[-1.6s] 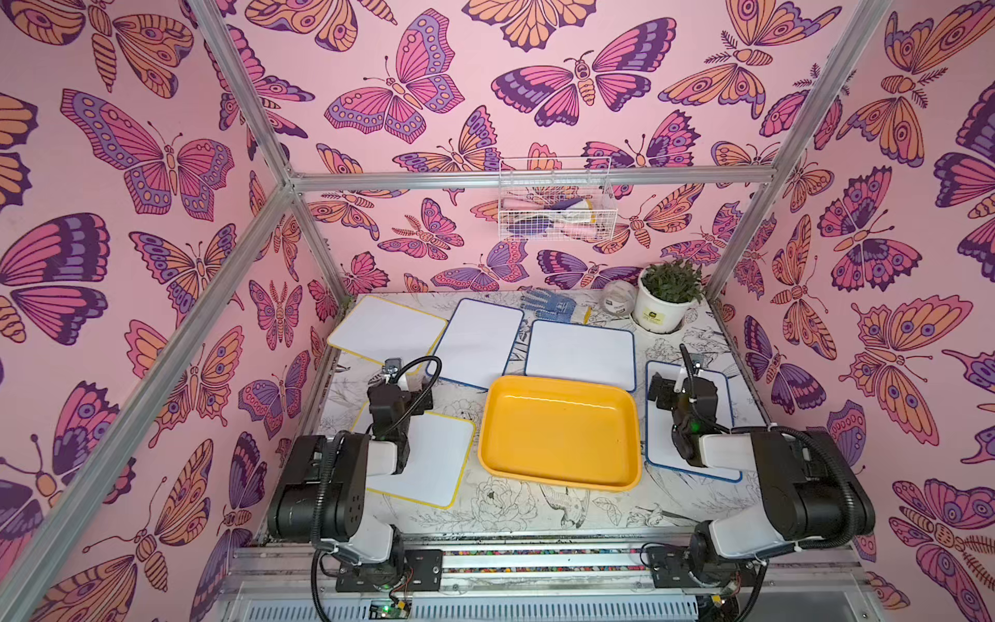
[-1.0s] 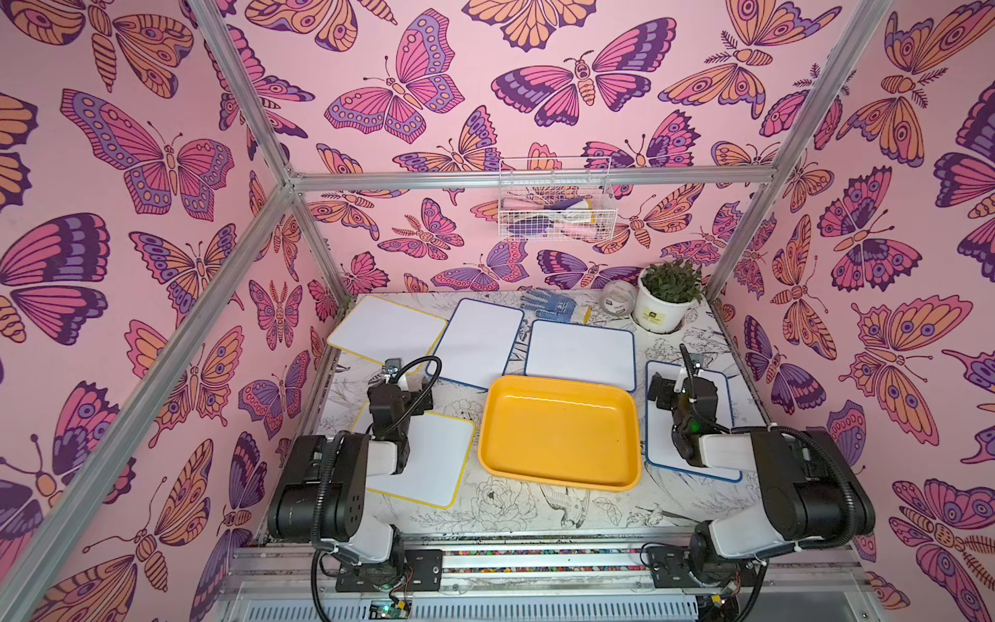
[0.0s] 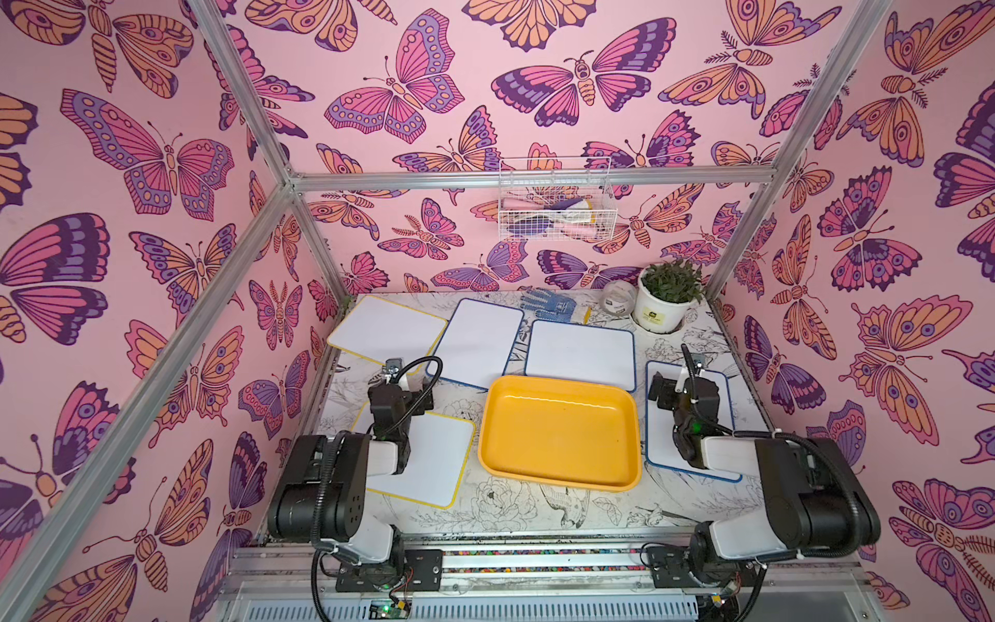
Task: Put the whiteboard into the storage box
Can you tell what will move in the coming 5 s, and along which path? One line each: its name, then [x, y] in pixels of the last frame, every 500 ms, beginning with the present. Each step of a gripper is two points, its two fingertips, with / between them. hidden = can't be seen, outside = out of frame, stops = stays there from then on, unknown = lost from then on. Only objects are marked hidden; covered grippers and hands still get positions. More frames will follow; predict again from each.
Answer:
robot's left gripper: [386, 382]/[424, 379] [386, 360]/[426, 357] [409, 359]/[449, 357] [417, 374]/[454, 369] [424, 398]/[460, 392] [444, 381]/[476, 374] [494, 348]/[524, 347] [515, 336]/[543, 335] [522, 341]/[549, 338] [528, 345]/[553, 340] [529, 349]/[554, 343]
robot's right gripper: [657, 374]/[696, 381] [664, 356]/[705, 365] [656, 357]/[696, 370] [625, 355]/[665, 363] [584, 360]/[624, 362] [600, 363]/[640, 369] [603, 357]/[640, 368] [610, 355]/[643, 370] [610, 353]/[642, 369] [610, 357]/[642, 372] [604, 351]/[635, 366]

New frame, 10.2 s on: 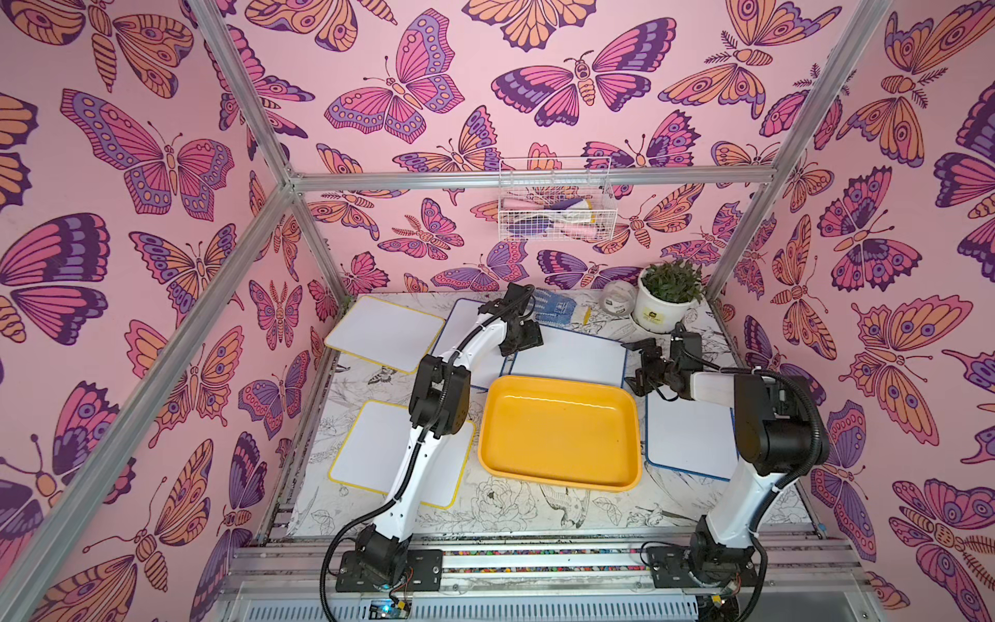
blue-framed whiteboard: [569, 358] [580, 363] [592, 368] [594, 369] [594, 369] [594, 369] [594, 369] [586, 368] [578, 366] stops
robot's left gripper: [520, 350]/[543, 343] [538, 357]/[561, 351] [538, 358]/[561, 351] [538, 358]/[561, 351] [538, 358]/[561, 351] [539, 358]/[562, 350] [539, 358]/[561, 350] [537, 358]/[560, 350] [522, 357]/[545, 348] stops
robot's right gripper: [621, 345]/[623, 377] [615, 330]/[609, 361] [624, 321]/[641, 347] [619, 351]/[651, 364] [617, 343]/[650, 353] [616, 346]/[649, 356] [616, 351]/[648, 361] [612, 350]/[644, 361] [599, 345]/[629, 358] [604, 354]/[635, 369] [597, 352]/[626, 368]

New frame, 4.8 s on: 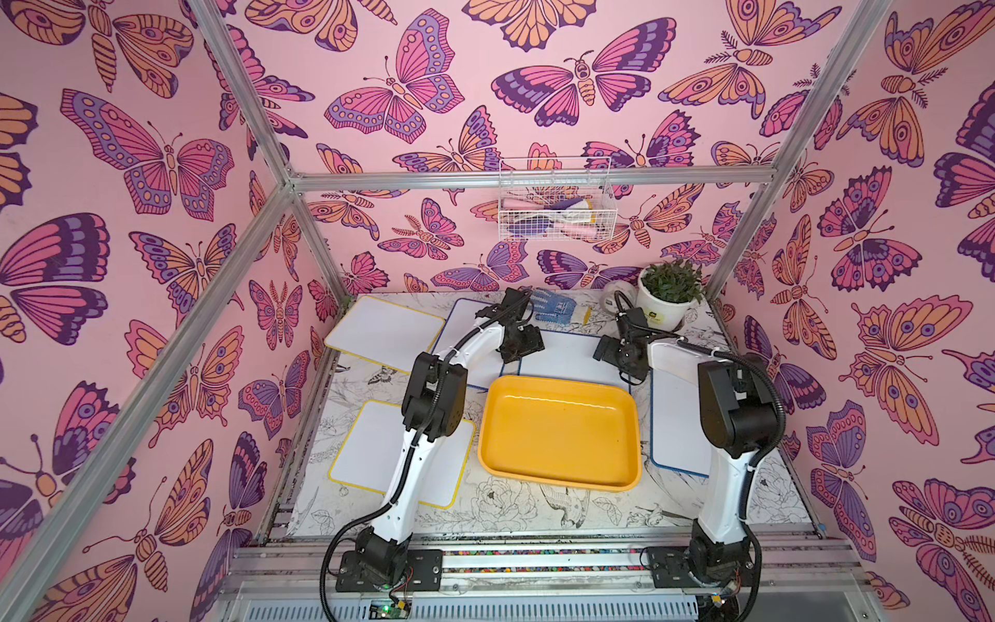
blue-framed whiteboard: [575, 365] [573, 362] [571, 359] [569, 356] [571, 352] [575, 347] [575, 346] [576, 343] [581, 334] [592, 321] [604, 329]
robot's left gripper: [522, 357]/[544, 348] [518, 355]/[540, 347] [514, 354]/[537, 346] [517, 353]/[540, 345] [520, 352]/[542, 344] [522, 353]/[544, 344] [522, 353]/[544, 345] [520, 354]/[543, 345] [509, 334]/[534, 328] [481, 362]/[505, 360] [482, 393]/[504, 394]
robot's right gripper: [598, 354]/[628, 369] [599, 345]/[622, 367] [612, 339]/[619, 370] [609, 332]/[608, 364] [611, 325]/[612, 355] [613, 324]/[616, 339] [613, 329]/[615, 336] [614, 332]/[614, 333] [619, 322]/[620, 324] [633, 305]/[634, 307] [650, 316]/[651, 317]

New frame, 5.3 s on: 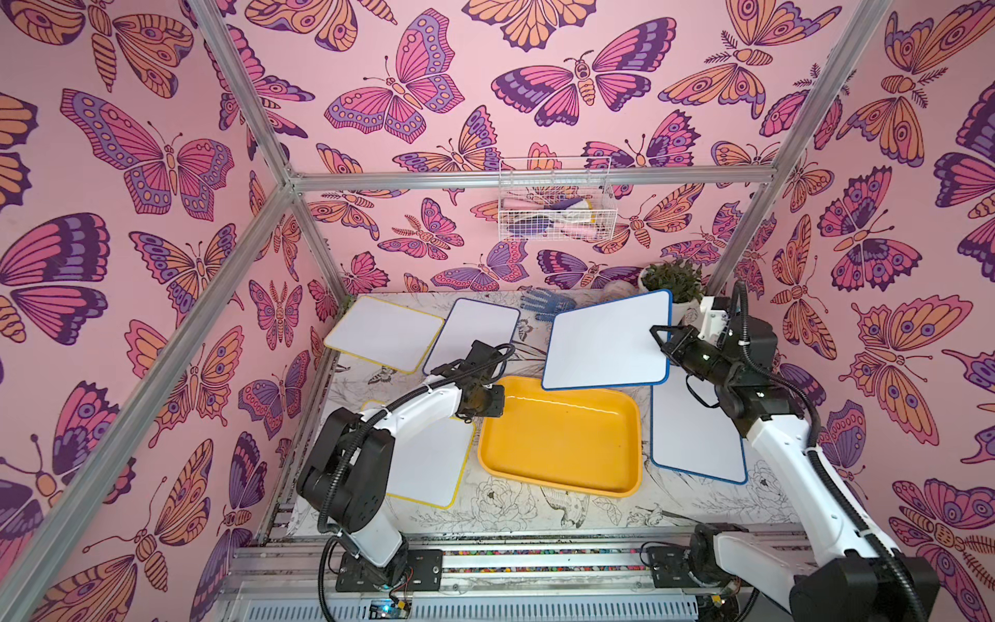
blue-framed whiteboard: [608, 342] [614, 358] [618, 347] [609, 357] [600, 368] [590, 378] [584, 383] [581, 388] [579, 394] [577, 399] [575, 403]
yellow storage box: [561, 435] [574, 418] [581, 398] stops
robot's left gripper: [485, 405]/[499, 406] [499, 396]/[503, 396] [510, 376]/[514, 375] [506, 376]/[518, 375] [500, 365]/[520, 363] [498, 371]/[518, 368] [495, 369]/[517, 366] [491, 373]/[515, 372] [490, 381]/[517, 380] [467, 369]/[493, 364] [467, 369]/[492, 363]
robot's right gripper: [652, 328]/[653, 329] [656, 340]/[658, 341] [662, 329]/[663, 330] [653, 339]/[654, 340] [639, 346]/[641, 347] [628, 355]/[629, 356] [622, 364]/[623, 366] [618, 367]/[625, 374] [616, 381]/[627, 391] [616, 389]/[636, 404] [622, 386]/[651, 403]

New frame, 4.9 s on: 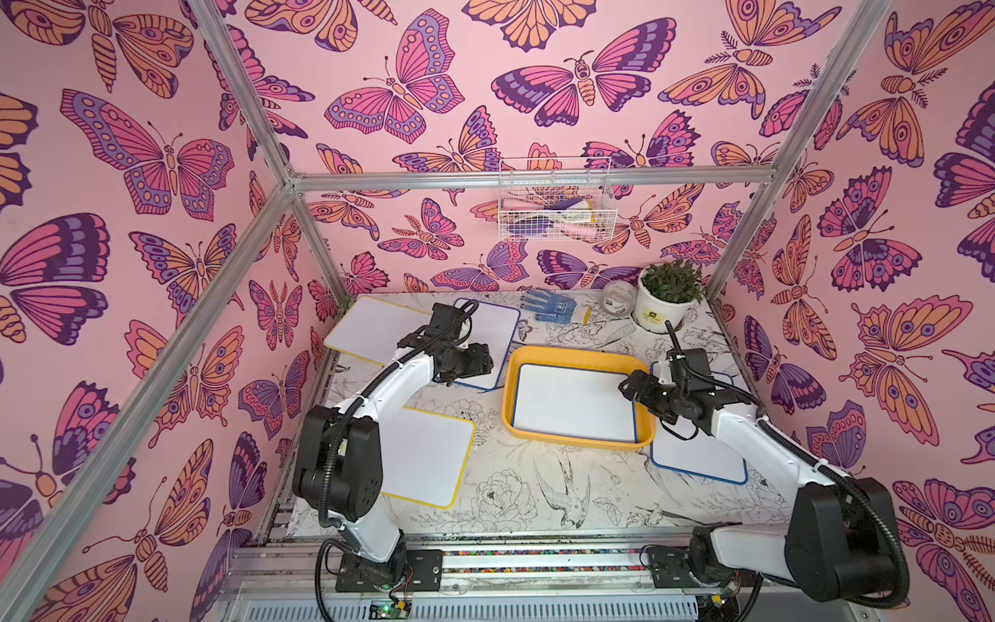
yellow-framed whiteboard: [404, 453] [404, 453] [404, 453] [404, 453] [404, 453] [404, 453] [404, 453] [417, 452] [448, 451] [473, 449] [476, 449]
robot's left gripper: [467, 369]/[492, 363] [467, 373]/[492, 368] [444, 378]/[476, 372] [416, 436]/[454, 420] [411, 465]/[447, 441] [414, 477]/[449, 451] [422, 474]/[455, 450] [441, 466]/[476, 453] [487, 455]/[522, 449] [537, 446]/[572, 442] [465, 433]/[500, 418]
robot's right gripper: [620, 386]/[648, 404] [612, 386]/[647, 395] [551, 420]/[586, 413] [535, 428]/[569, 415] [513, 435]/[545, 418] [520, 436]/[551, 418] [529, 406]/[560, 394] [546, 371]/[579, 367] [591, 362]/[625, 367] [610, 362]/[647, 370] [573, 383]/[611, 384]

